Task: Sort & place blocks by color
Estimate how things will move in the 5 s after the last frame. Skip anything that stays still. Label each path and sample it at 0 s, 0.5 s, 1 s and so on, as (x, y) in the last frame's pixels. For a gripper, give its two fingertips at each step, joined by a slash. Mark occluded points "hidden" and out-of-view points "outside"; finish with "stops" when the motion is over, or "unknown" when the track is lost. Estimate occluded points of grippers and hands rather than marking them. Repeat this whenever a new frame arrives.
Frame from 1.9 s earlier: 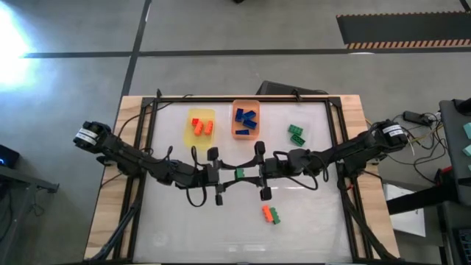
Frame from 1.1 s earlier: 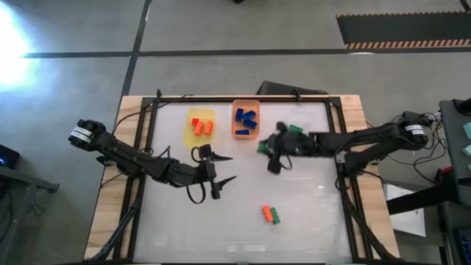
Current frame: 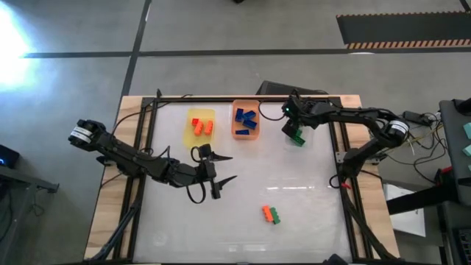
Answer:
orange block: (267, 213) (267, 213) (267, 213) (267, 213) (267, 213) hidden (267, 213) (268, 214) (269, 215) (252, 200) (240, 189)
robot's left gripper: (233, 158)/(237, 174) (233, 159)/(237, 175) (233, 159)/(237, 175) (233, 158)/(237, 175) (228, 157)/(232, 173) (223, 152)/(226, 169) (223, 153)/(227, 170) (223, 153)/(227, 170) (223, 154)/(227, 171) (223, 172)/(223, 190) (223, 175)/(223, 193)
robot's right gripper: (292, 120)/(297, 112) (281, 125)/(287, 119) (267, 160)/(270, 154) (263, 189)/(267, 180) (262, 206)/(269, 198) (262, 214)/(269, 206) (263, 213)/(269, 205) (262, 212)/(266, 208) (257, 212)/(260, 208) (250, 193)/(251, 188) (236, 192)/(236, 187)

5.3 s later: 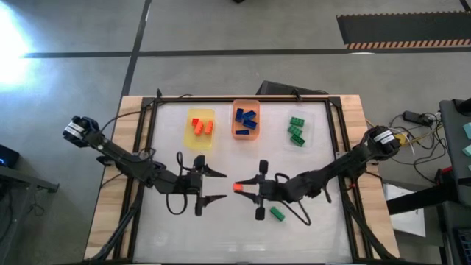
orange block: (238, 188) (235, 188) (235, 189) (235, 188) (232, 174) hidden hidden hidden hidden hidden hidden
robot's left gripper: (226, 177)/(227, 194) (239, 181)/(239, 199) (241, 186)/(241, 196) (241, 188)/(241, 194) (237, 175)/(238, 180) (208, 145)/(210, 148) (195, 128)/(197, 130) (196, 125)/(199, 128) (198, 123)/(201, 127) (203, 123)/(207, 127) (226, 144)/(228, 149)
robot's right gripper: (235, 190)/(236, 184) (233, 190)/(233, 184) (233, 190)/(233, 184) (233, 192)/(234, 181) (242, 182)/(245, 166) (255, 175)/(258, 161) (257, 175)/(260, 162) (258, 174)/(261, 161) (257, 174)/(261, 161) (257, 182)/(261, 171) (258, 211)/(262, 201)

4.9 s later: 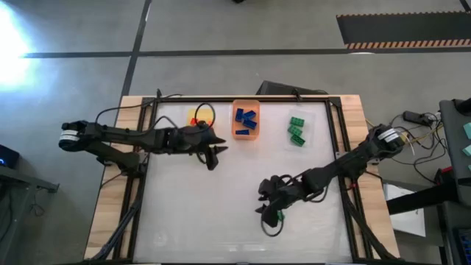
green block: (277, 213) (277, 213) hidden hidden hidden (276, 128) (289, 128) (302, 128) (304, 128) hidden (304, 128)
robot's left gripper: (224, 140)/(226, 145) (226, 149)/(227, 154) (226, 149)/(227, 154) (226, 147)/(228, 152) (229, 150)/(230, 156) (229, 150)/(230, 156) (229, 150)/(230, 156) (229, 150)/(230, 155) (224, 151)/(226, 156) (207, 162)/(207, 167) (194, 161)/(193, 167)
robot's right gripper: (255, 209)/(258, 200) (275, 209)/(280, 199) (273, 217)/(278, 208) (274, 214)/(276, 211) (278, 190)/(279, 187) (286, 138)/(288, 135) (296, 126)/(298, 123) (298, 125)/(301, 123) (292, 124)/(298, 120) (276, 140)/(278, 135) (282, 162)/(282, 158)

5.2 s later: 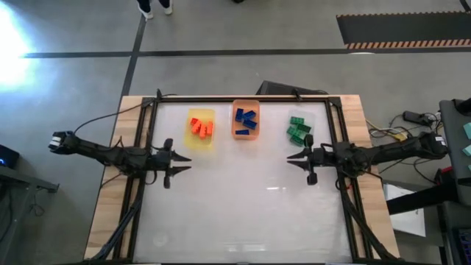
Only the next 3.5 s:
robot's right gripper: (286, 161)/(286, 159) (292, 157)/(292, 157) (298, 159)/(298, 159) (298, 164)/(298, 163) stops

